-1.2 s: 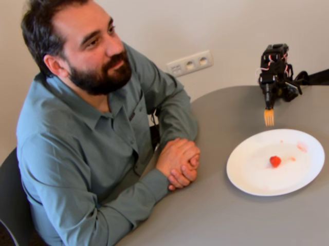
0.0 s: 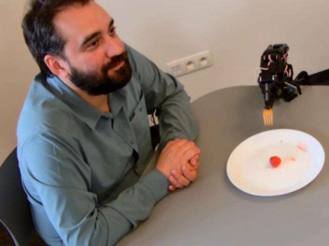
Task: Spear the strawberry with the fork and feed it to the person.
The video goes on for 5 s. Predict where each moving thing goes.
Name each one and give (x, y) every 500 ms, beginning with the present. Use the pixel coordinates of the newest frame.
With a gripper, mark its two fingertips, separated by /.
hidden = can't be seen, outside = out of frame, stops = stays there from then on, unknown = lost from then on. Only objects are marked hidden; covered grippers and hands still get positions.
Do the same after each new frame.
small wooden fork: (268, 116) (266, 115) (271, 131) (272, 144) (273, 149) (274, 146) (273, 145) (271, 147) stops
black robot gripper: (266, 109)/(270, 109) (265, 107)/(269, 107) (268, 124)/(273, 124) (269, 138)/(274, 138) (270, 142)/(275, 142) (271, 139)/(276, 139) (271, 139)/(275, 139) (268, 141)/(272, 141) stops

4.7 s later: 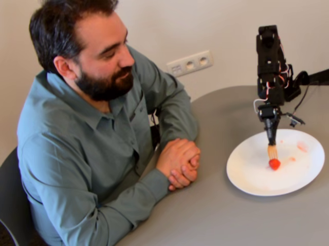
red strawberry: (275, 164) (275, 162) (275, 160) (276, 159) (275, 160) (275, 163) (277, 158) (262, 115) (231, 99) (197, 92) hidden
small wooden fork: (272, 152) (273, 147) (273, 143) (273, 140) (274, 148) (274, 152) (276, 149) (264, 105) (235, 90) (204, 85) (189, 81)
black robot gripper: (270, 145)/(274, 145) (270, 140)/(274, 140) (270, 136)/(274, 136) (271, 134)/(275, 134) (271, 141)/(275, 141) (272, 146)/(276, 146) (274, 142)/(278, 142) (262, 98)/(266, 97) (236, 83)/(239, 84) (207, 78)/(211, 81) (194, 74)/(197, 78)

